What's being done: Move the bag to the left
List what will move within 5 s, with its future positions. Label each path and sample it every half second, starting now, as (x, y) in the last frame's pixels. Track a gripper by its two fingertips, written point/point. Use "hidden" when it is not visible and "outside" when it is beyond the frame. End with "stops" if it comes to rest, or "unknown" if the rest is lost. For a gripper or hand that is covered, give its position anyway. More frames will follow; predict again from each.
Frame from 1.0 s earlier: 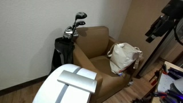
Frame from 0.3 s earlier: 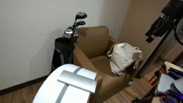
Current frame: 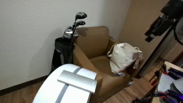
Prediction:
gripper: (146, 36)/(147, 41) (137, 34)/(135, 37) (134, 33)/(128, 34) (138, 34)/(130, 33) (139, 35)/(131, 35) (140, 37)/(132, 37) (136, 43)/(129, 44) (131, 47)/(125, 48) (131, 48)/(125, 49) (130, 50)/(124, 52) (127, 53)/(123, 54)

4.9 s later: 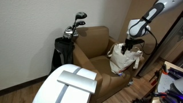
cream canvas tote bag: (124, 58) (123, 57) (122, 57) (117, 56) (112, 56) (111, 57) (113, 58) (113, 60) (114, 61) (114, 62) (113, 62)
gripper: (128, 53)/(124, 54) (125, 52)/(123, 53) (121, 50)/(121, 50) (114, 47)/(114, 47) (110, 46)/(110, 46) (110, 47)/(110, 47) (113, 49)/(113, 49) (115, 52)/(115, 53) (117, 56)/(117, 56) (119, 54)/(119, 57) (123, 46)/(122, 52)

